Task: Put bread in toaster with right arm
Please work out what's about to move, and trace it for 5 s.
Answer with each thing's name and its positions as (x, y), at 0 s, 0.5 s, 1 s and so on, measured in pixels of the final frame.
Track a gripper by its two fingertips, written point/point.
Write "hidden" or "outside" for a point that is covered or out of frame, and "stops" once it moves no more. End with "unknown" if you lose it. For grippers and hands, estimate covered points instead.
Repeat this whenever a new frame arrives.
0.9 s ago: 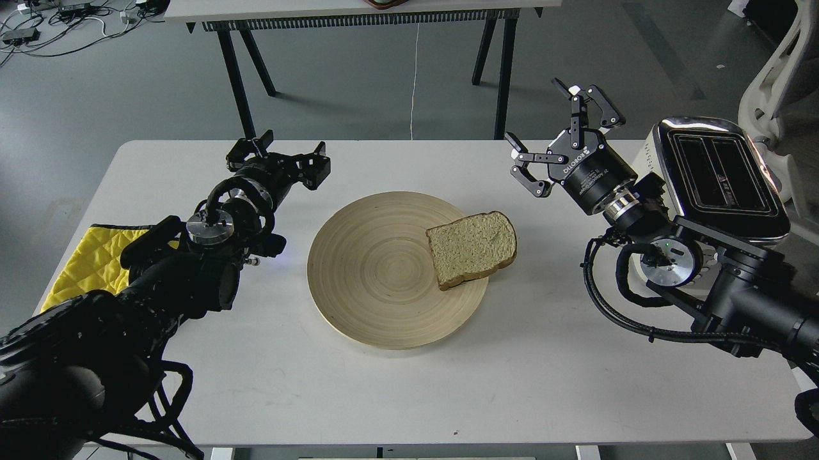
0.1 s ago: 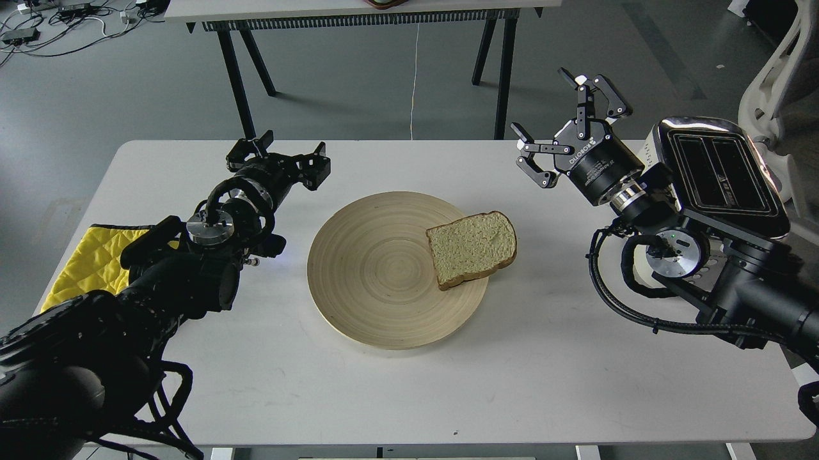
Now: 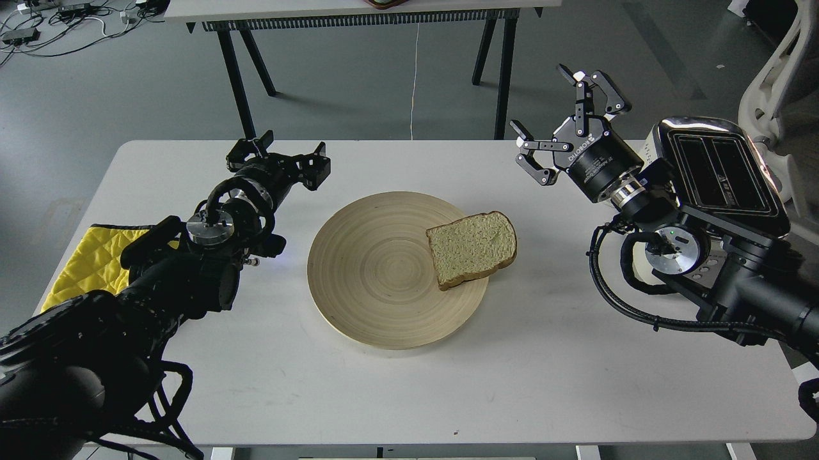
slice of bread: (471, 249) (471, 249) (471, 249) (471, 249) (471, 249) (471, 249) (471, 249) (468, 248) (464, 223) (520, 150) (652, 118)
robot's right gripper: (560, 71)/(518, 121) (561, 73)/(555, 121) (547, 154)/(570, 186) (508, 198)/(533, 227) (500, 211)/(522, 235) (498, 219)/(516, 238) (498, 221)/(509, 234) (500, 222)/(506, 228) (496, 198)/(497, 199) (552, 73)/(552, 74) outside

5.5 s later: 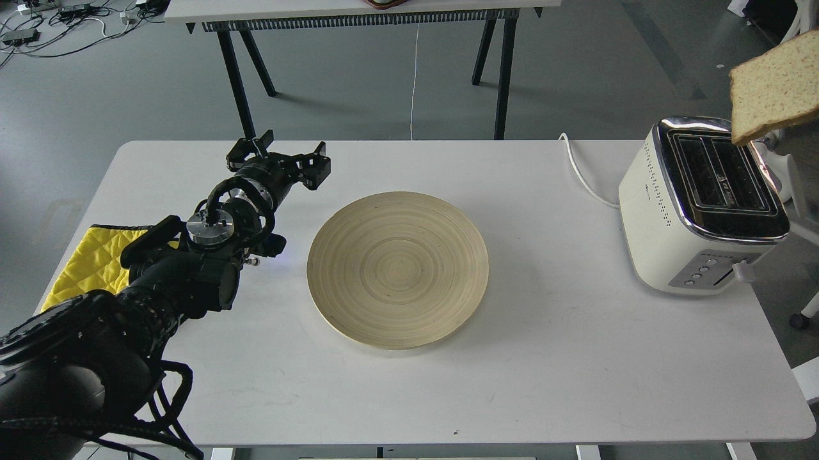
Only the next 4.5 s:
slice of bread: (781, 87) (768, 124) (749, 133) (743, 137) (745, 142) (741, 152) (716, 164) (701, 170) hidden (700, 170)
robot's right gripper: outside outside (790, 95)/(791, 96) (790, 101)/(791, 101) (794, 103)/(794, 103) (782, 121)/(783, 122) (754, 115)/(780, 130) (723, 47)/(749, 87) (565, 24)/(566, 79) (548, 73)/(516, 125)

